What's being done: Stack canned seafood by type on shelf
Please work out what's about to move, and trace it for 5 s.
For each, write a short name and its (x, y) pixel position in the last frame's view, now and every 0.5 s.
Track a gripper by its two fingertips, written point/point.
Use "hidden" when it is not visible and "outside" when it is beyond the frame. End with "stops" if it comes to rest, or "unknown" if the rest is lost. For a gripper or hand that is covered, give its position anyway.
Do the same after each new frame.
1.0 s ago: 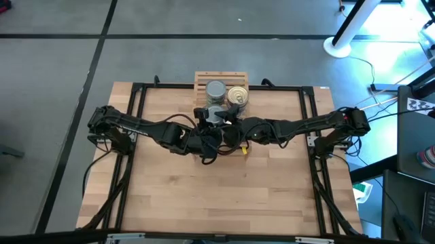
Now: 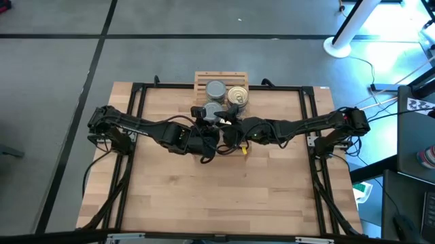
robot's left gripper: (213, 122)/(213, 123) (210, 121)/(210, 121) (210, 123)/(210, 124) (197, 124)/(197, 124) (159, 111)/(159, 111) (171, 121)/(171, 121) (177, 125)/(177, 125) (179, 126)/(179, 126) (178, 129)/(178, 130) stops
robot's right gripper: (215, 124)/(214, 114) (216, 125)/(215, 115) (219, 126)/(218, 116) (237, 121)/(240, 108) (277, 124)/(282, 108) (288, 134)/(289, 119) (281, 140)/(282, 127) (272, 144)/(271, 133) (275, 146)/(273, 136) (274, 146)/(272, 134) (273, 141)/(273, 129)

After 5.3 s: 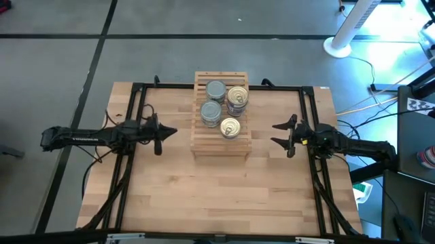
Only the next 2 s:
robot's left gripper: (178, 131)/(178, 131) (177, 134)/(177, 135) (177, 132)/(177, 133) (173, 124)/(173, 125) (172, 124)/(172, 124)

